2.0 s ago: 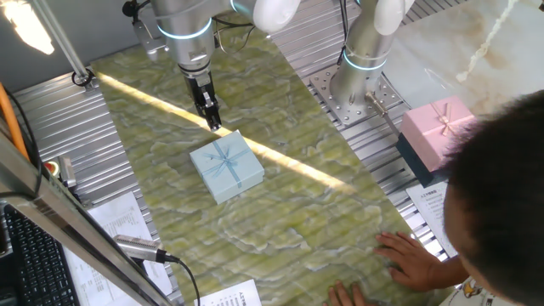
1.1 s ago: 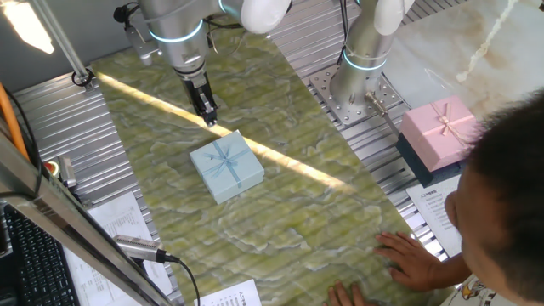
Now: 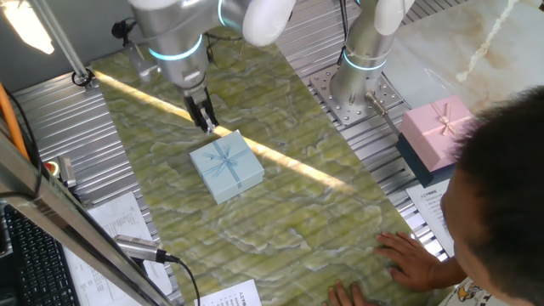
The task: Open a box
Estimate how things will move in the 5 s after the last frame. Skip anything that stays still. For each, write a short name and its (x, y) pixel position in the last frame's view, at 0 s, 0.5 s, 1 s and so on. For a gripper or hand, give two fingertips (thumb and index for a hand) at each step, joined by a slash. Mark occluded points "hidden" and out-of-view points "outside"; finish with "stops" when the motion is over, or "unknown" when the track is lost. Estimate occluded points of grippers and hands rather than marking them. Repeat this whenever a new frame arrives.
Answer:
light blue box lid with ribbon bow: (226, 163) (226, 163) (226, 163) (226, 163) (226, 163) (226, 163) (226, 163) (226, 163) (225, 161) (223, 154) (219, 142)
gripper: (207, 130)/(207, 130) (210, 147)/(210, 147) (211, 159)/(211, 159) (212, 161)/(212, 161) (225, 161)/(222, 157) (232, 162)/(223, 151) (233, 165)/(222, 150) (232, 165)/(223, 153) (228, 157)/(226, 156) (225, 151)/(225, 151) (225, 139)/(225, 139)

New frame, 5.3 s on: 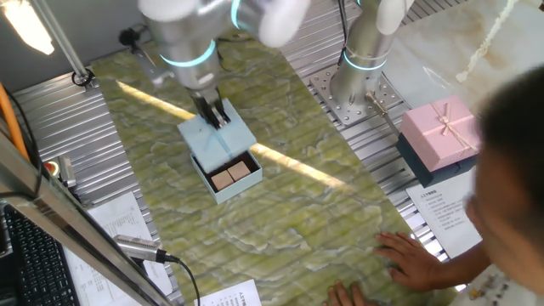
light blue box lid with ribbon bow: (217, 135) (198, 117) (192, 110) (188, 105) (187, 107) (185, 112) (184, 116) (188, 126) stops
hand on the right: (389, 269)/(374, 250) (388, 269)/(374, 250) (389, 271)/(374, 249) (397, 284)/(383, 263) (408, 303)/(395, 285) outside outside outside outside outside outside
gripper: (216, 125)/(216, 125) (196, 103)/(196, 103) (186, 94)/(186, 94) (185, 94)/(185, 94) (184, 97)/(184, 96) (182, 101)/(182, 101) (182, 106)/(182, 106) (183, 106)/(181, 105) (186, 103)/(176, 94) (184, 95)/(178, 90) (184, 87)/(184, 87)

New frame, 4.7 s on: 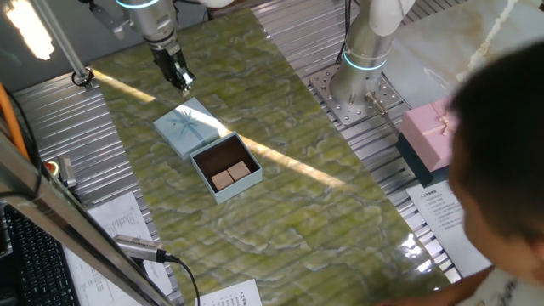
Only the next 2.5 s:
gripper: (183, 91)/(181, 89) (184, 86)/(184, 86) (185, 86)/(185, 86) (186, 85)/(186, 85) (193, 91)/(193, 91) (193, 92)/(193, 92)

